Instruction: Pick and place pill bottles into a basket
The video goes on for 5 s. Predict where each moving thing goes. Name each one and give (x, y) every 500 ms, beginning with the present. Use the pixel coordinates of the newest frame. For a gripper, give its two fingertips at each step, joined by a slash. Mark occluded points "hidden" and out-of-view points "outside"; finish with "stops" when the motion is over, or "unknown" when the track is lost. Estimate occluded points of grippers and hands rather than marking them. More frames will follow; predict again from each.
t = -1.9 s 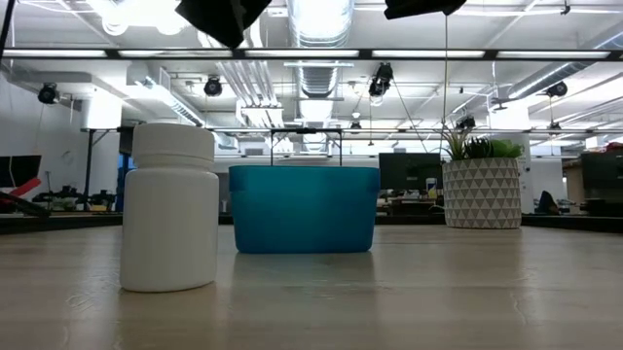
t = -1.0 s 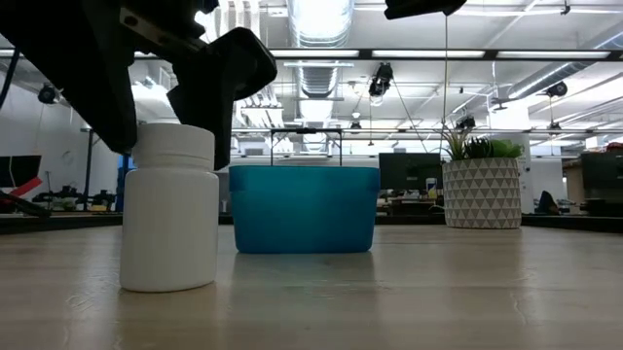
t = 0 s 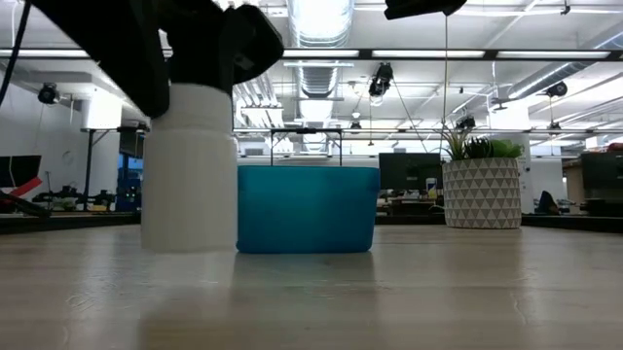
white pill bottle: (190, 168) (229, 98) (254, 80) (262, 122) (270, 148) hidden hidden hidden hidden hidden hidden
robot's left gripper: (215, 117)/(175, 103) (234, 66)/(208, 56) (254, 55)/(238, 48) (262, 95)/(249, 91) (268, 124)/(256, 120) (273, 163)/(262, 161) (280, 173)/(268, 171) (287, 163)/(268, 157) (279, 82)/(256, 60) outside outside
robot's right gripper: (386, 7)/(385, 17) (386, 6)/(385, 17) (386, 6)/(385, 16) (387, 7)/(385, 17) (387, 7)/(385, 17) (386, 6)/(385, 16) (387, 6)/(385, 17) (387, 6)/(385, 16) (387, 7)/(385, 17) (385, 3)/(384, 14) outside

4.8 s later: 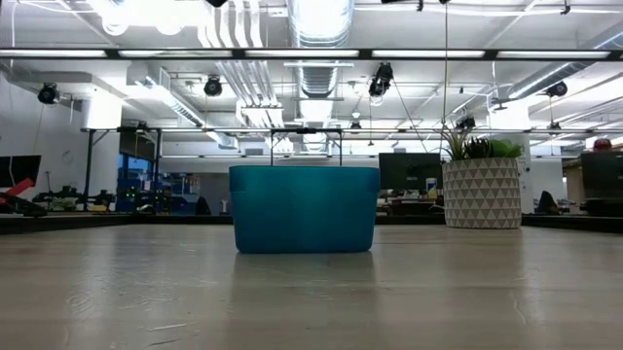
robot's left gripper: outside (220, 14)/outside (248, 35)/(232, 21) (268, 57)/(259, 45) (234, 47)/(224, 32) (198, 17)/outside outside (143, 5)/outside (144, 6)/outside (159, 49)/(137, 32) (161, 75)/(140, 64)
robot's right gripper: outside/(381, 3) outside outside outside outside outside outside outside outside (517, 7)/(497, 25) (492, 80)/(481, 89)

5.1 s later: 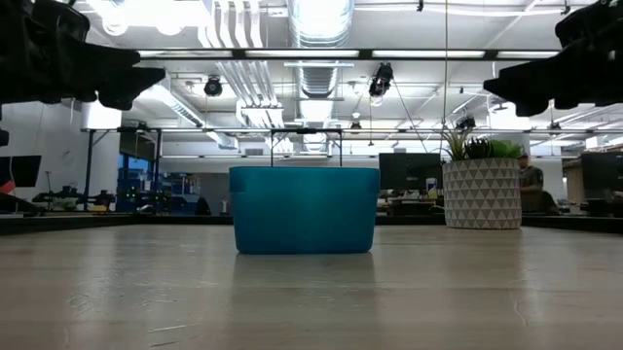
robot's left gripper: (161, 81)/(139, 70) (161, 97)/(139, 89) stops
robot's right gripper: (496, 77)/(483, 87) (497, 90)/(482, 97) (496, 99)/(481, 105) stops

